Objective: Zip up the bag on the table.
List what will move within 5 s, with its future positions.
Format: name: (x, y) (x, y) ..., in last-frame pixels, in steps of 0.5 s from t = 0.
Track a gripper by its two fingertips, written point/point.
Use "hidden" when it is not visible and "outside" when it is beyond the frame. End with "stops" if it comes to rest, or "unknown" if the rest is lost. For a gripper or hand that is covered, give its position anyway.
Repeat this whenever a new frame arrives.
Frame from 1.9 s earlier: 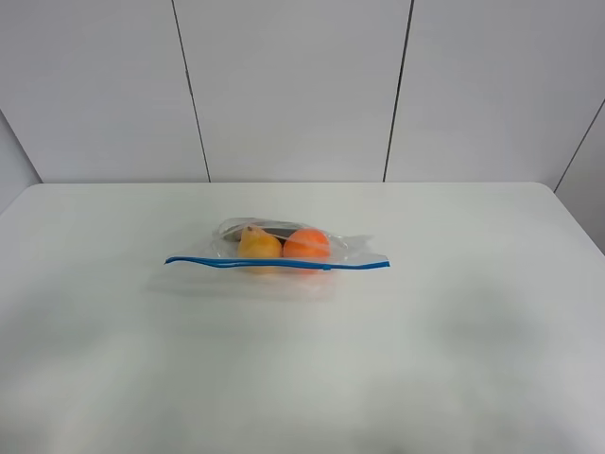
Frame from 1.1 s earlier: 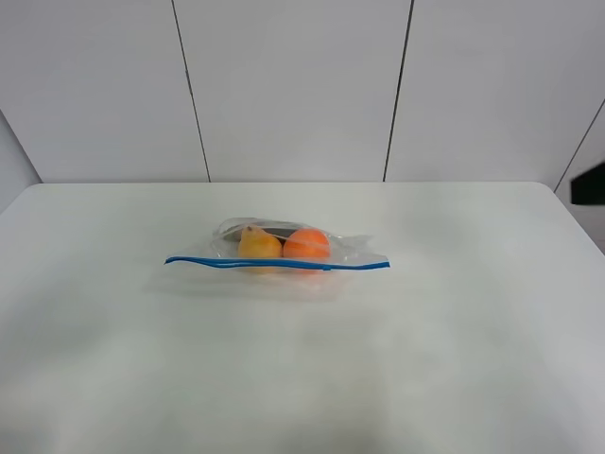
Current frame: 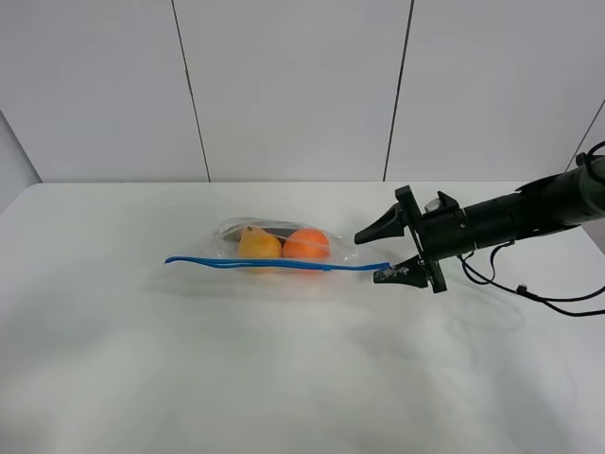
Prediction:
clear zip bag with blue zipper holding fruit: (279, 250) (279, 250) (279, 250) (279, 250) (279, 251) (268, 248) stops
left gripper: outside outside outside outside outside outside outside outside (5, 163)/(40, 215) (134, 180)/(159, 230) (268, 221)/(281, 264)
right gripper: (354, 239)/(373, 277) (358, 248)/(371, 275) (361, 256)/(369, 273) (363, 261)/(367, 272) (362, 262)/(365, 270) (339, 258)/(342, 267) (338, 252)/(339, 261) (337, 251)/(339, 259) (337, 250)/(339, 258) (336, 245)/(338, 254) (336, 242)/(337, 251)

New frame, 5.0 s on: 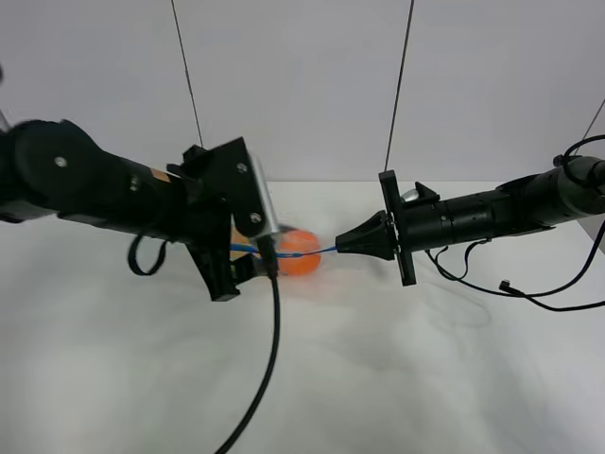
left gripper: (265, 220)/(278, 263) (300, 231)/(313, 271) (304, 246)/(309, 263) (302, 251)/(305, 258) (297, 251)/(298, 255) (294, 251)/(295, 254) (281, 241)/(282, 244) (247, 225)/(248, 228) (198, 210)/(199, 214) (178, 208)/(179, 212) (166, 208)/(167, 213)

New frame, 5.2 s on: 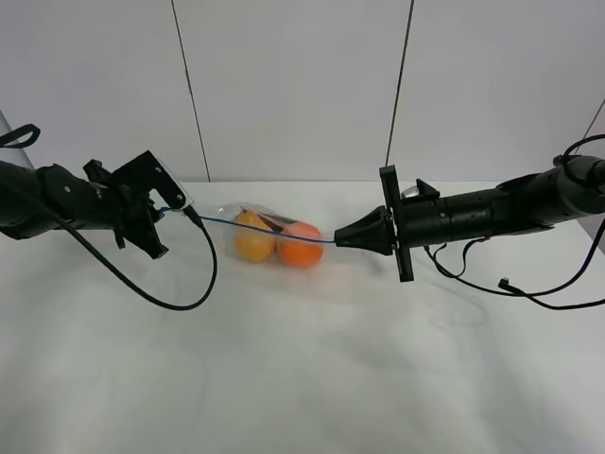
left gripper: (163, 209)/(164, 214) (137, 213)/(146, 223) (88, 230)/(140, 222) (36, 258)/(104, 252) (1, 275)/(78, 271) outside outside outside outside outside outside
right gripper: (334, 236)/(336, 244) (335, 236)/(337, 245) (335, 236)/(337, 245) (335, 236)/(337, 245) (335, 236)/(337, 245) (335, 236)/(337, 245) (335, 236)/(337, 245) (334, 234)/(340, 250) (344, 223)/(374, 264) (428, 226)/(485, 228) (467, 239)/(529, 235)

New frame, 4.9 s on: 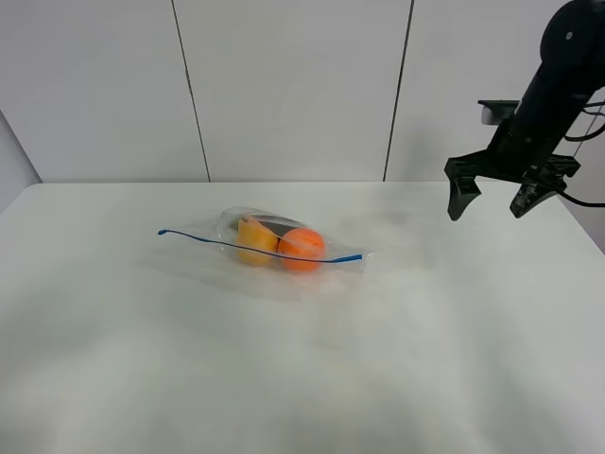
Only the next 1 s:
right gripper: (454, 220)/(516, 218) (536, 334)/(597, 325) outside

